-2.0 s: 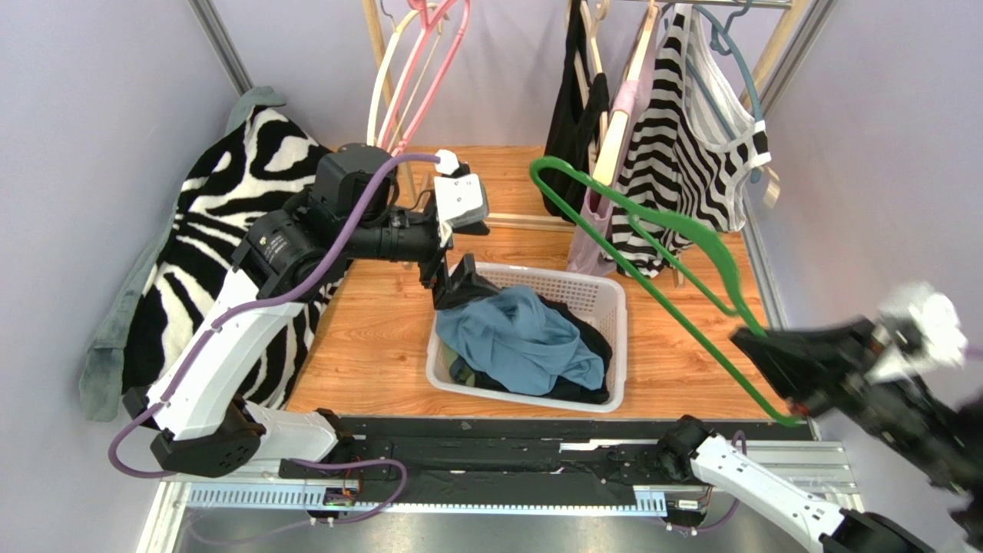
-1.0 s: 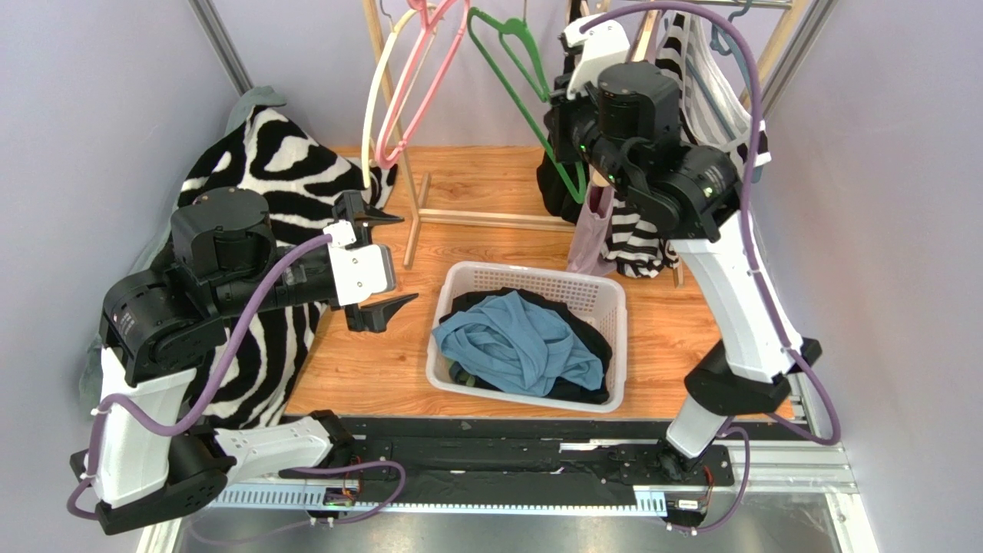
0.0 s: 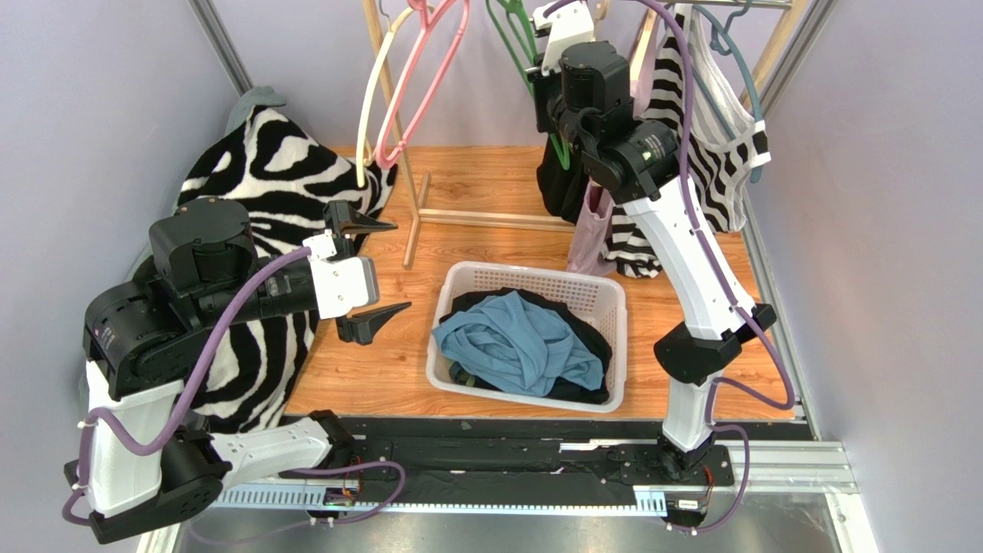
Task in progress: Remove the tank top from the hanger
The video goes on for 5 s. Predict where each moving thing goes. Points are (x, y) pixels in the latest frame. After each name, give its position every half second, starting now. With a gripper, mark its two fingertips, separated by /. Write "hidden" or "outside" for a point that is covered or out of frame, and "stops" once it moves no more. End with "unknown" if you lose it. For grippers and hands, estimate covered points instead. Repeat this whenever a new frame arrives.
green hanger: (527, 65) (516, 71) (499, 71) (486, 72) (490, 75) (490, 76) stops
robot's left gripper: (400, 229)/(414, 301) (399, 233)/(412, 306) (399, 237)/(411, 310) (402, 239)/(413, 311) (406, 241)/(416, 311) (405, 241)/(416, 312) (407, 244)/(417, 315) stops
robot's right gripper: (545, 91)/(545, 91) (535, 100)/(535, 100) (514, 104)/(514, 104) (500, 105)/(500, 105) (525, 107)/(565, 98) (576, 77)/(612, 78) (592, 93)/(632, 95) (604, 71)/(646, 74) (612, 114)/(628, 115) (608, 100)/(616, 100) (576, 95)/(578, 95)

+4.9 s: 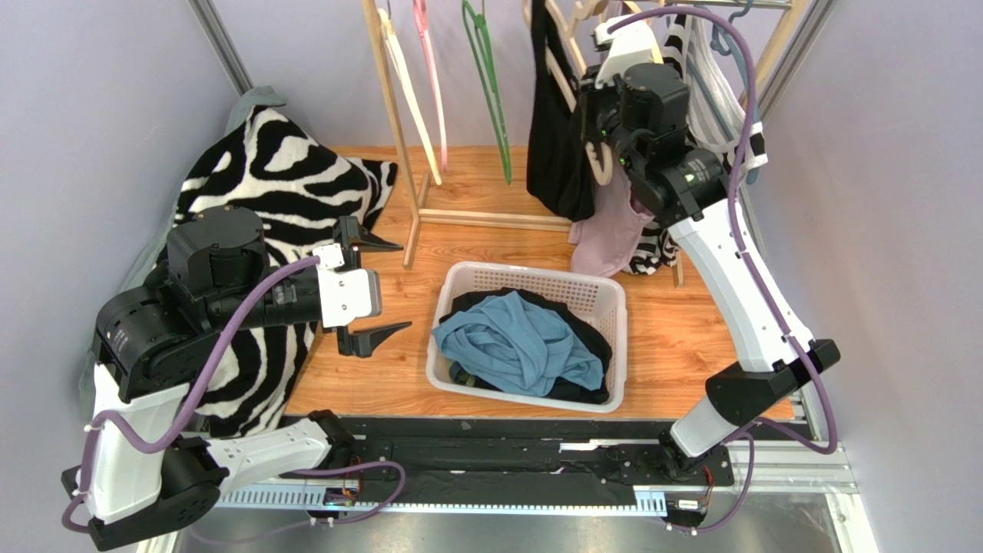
black tank top: (562, 123) (563, 120) (572, 144) (584, 143) (607, 179) (617, 191) (545, 304) (531, 335) (526, 338) (511, 335) (506, 338)
beige hanger with curled ends: (576, 80) (585, 77) (601, 110) (631, 117) (690, 111) (728, 102) (556, 255) (534, 310) (524, 318) (507, 310) (489, 309)
robot's left gripper: (406, 249)/(414, 320) (405, 250)/(414, 321) (405, 251)/(414, 321) (398, 243)/(412, 315) (398, 244)/(411, 315) (397, 247)/(409, 319) (395, 251)/(406, 324) (415, 244)/(420, 314) (445, 273)/(437, 327) (446, 296)/(444, 309) (446, 300)/(445, 310)
robot's right gripper: (585, 99)/(587, 99) (584, 77)/(586, 77) (614, 122)/(615, 122) (634, 183)/(636, 183) (748, 186)/(749, 185) (762, 191)/(763, 189) (603, 290)/(603, 289) (603, 340)/(604, 338) (592, 339)/(593, 337) (569, 327)/(569, 325) (551, 323)/(551, 321)

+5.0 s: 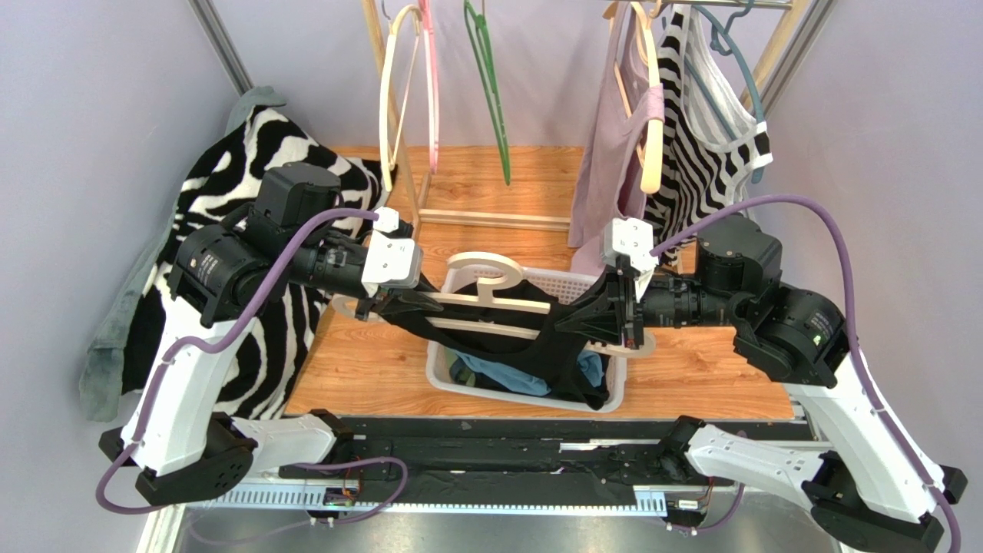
black tank top: (507, 338) (499, 339) (496, 330) (495, 324) (495, 323) (500, 323) (521, 323) (517, 330) (508, 339) (504, 348) (504, 349)
beige hanger with curled ends: (490, 309) (465, 304) (461, 287) (459, 279) (459, 277) (458, 276) (458, 279) (459, 288) (470, 281) (477, 299) (475, 304)
robot's left gripper: (446, 301)/(445, 309) (452, 302)/(452, 303) (449, 285)/(449, 287) (450, 281)/(450, 282) (450, 280)/(450, 281) (448, 278)/(448, 280) (445, 279)/(446, 280) (440, 294)/(440, 295) (446, 285)/(446, 286) (461, 302)/(460, 303) (457, 308)/(457, 310)
robot's right gripper: (552, 324)/(552, 322) (534, 313)/(534, 309) (606, 288)/(626, 254) (563, 307)/(576, 288) (552, 276)/(552, 275) (566, 286)/(566, 286) (633, 276)/(633, 276) (670, 251)/(670, 251) (641, 292)/(679, 271) (580, 299)/(599, 257) (546, 312)/(548, 301)

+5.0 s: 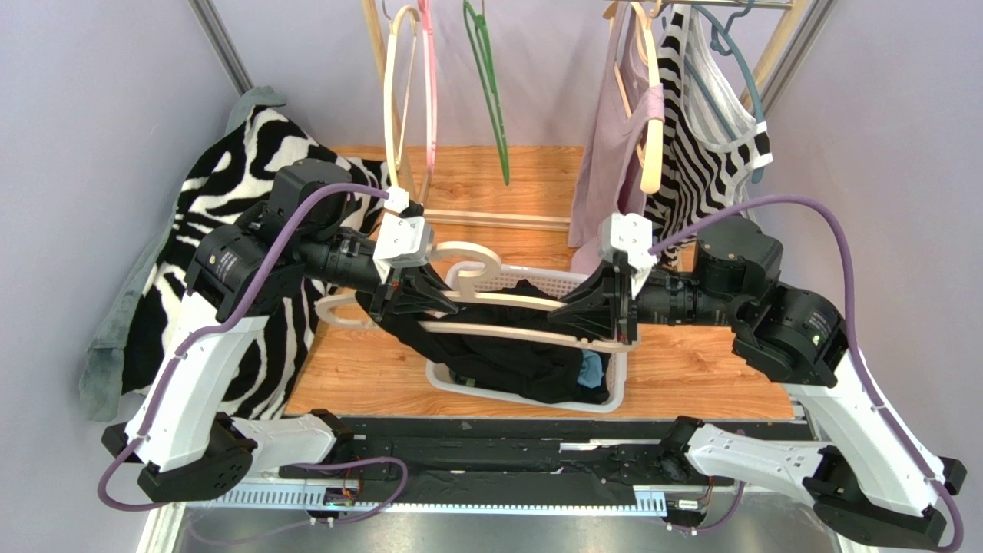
black tank top: (504, 349) (512, 328) (519, 312) (516, 322) (516, 324) (513, 320) (519, 331) (521, 339) stops
beige hanger with curled ends: (475, 304) (538, 270) (583, 252) (572, 271) (574, 281) (620, 302) (668, 232) (576, 138) (578, 73) (563, 66) (545, 65)
robot's left gripper: (458, 306)/(458, 307) (440, 235)/(444, 301) (433, 251)/(442, 307) (464, 234)/(480, 271) (482, 248)/(482, 248) (464, 221)/(464, 221) (498, 264)/(499, 264) (493, 279)/(501, 328) (457, 277)/(464, 335) (444, 290)/(445, 351) (441, 286)/(443, 347)
robot's right gripper: (551, 313)/(551, 311) (600, 302)/(600, 301) (635, 287)/(635, 287) (624, 307)/(624, 306) (626, 314)/(626, 314) (671, 337)/(672, 336) (713, 277)/(714, 276) (593, 157)/(593, 157) (593, 93)/(594, 93) (578, 82)/(578, 82) (560, 87)/(561, 87)

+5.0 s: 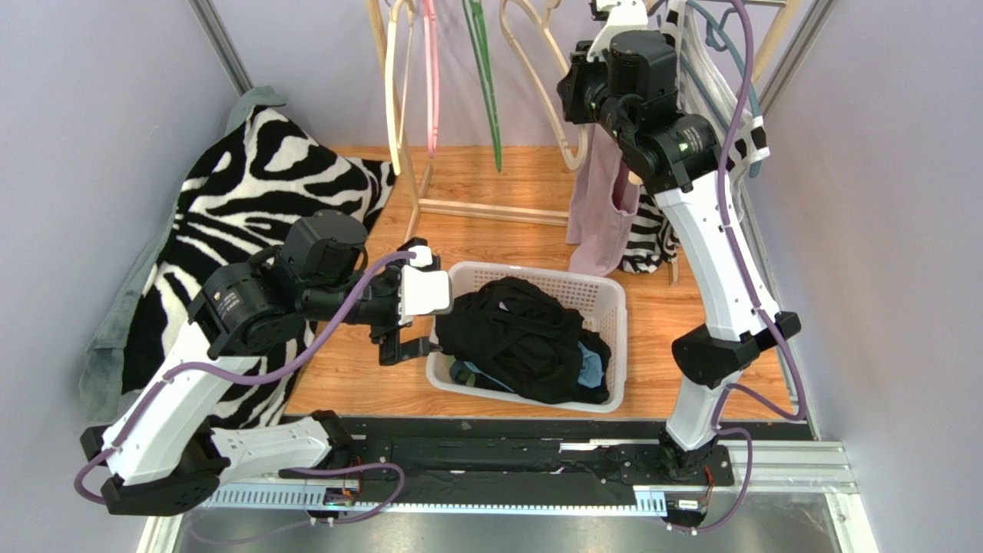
beige hanger with curled ends: (547, 65) (507, 66) (522, 69) (515, 70) (503, 69) (505, 69) (508, 69) (510, 68) (514, 68) stops
mauve tank top: (610, 151) (610, 151) (609, 151) (608, 151) (608, 151) (608, 148) (605, 147) (593, 145) (588, 141) (585, 136) (581, 124)
pale yellow hanger: (636, 86) (636, 86) (636, 86) (635, 86) (637, 85) (635, 81) (629, 80) (615, 78) (611, 75) stops
robot's right gripper: (562, 87)/(563, 87) (521, 89)/(522, 89) (552, 94)/(577, 92) (633, 93)/(670, 95) (638, 114)/(647, 115) (635, 109)/(645, 109) (648, 89)/(660, 89) (616, 78)/(638, 79) (607, 112)/(617, 112) (604, 102)/(614, 102) (607, 89)/(617, 89)

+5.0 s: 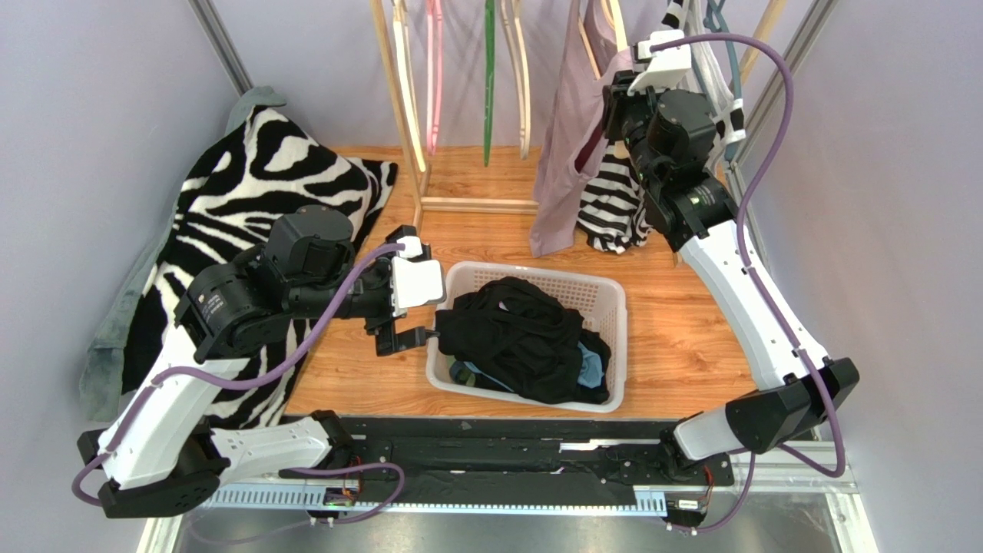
mauve tank top: (581, 123) (591, 129) (655, 134) (582, 221) (543, 301) (532, 330) (530, 335) (529, 333) (526, 335) (525, 336) (522, 325)
pale yellow hanger: (610, 68) (619, 86) (716, 78) (614, 127) (541, 237) (524, 290) (523, 302) (520, 298) (515, 302) (510, 303) (509, 282)
robot's left gripper: (433, 270)/(440, 333) (431, 270)/(439, 332) (432, 257)/(442, 320) (415, 246)/(431, 310) (397, 227)/(415, 296) (415, 240)/(424, 307) (441, 283)/(439, 316) (430, 263)/(429, 323) (417, 249)/(422, 318) (452, 269)/(451, 300) (448, 268)/(448, 269)
robot's right gripper: (608, 88)/(618, 88) (626, 138)/(636, 136) (720, 184)/(732, 178) (682, 210)/(691, 201) (619, 294)/(624, 284) (608, 330)/(611, 319) (610, 339)/(612, 327) (604, 334)/(607, 323) (603, 335)/(606, 324) (597, 335)/(599, 324) (593, 309)/(599, 291)

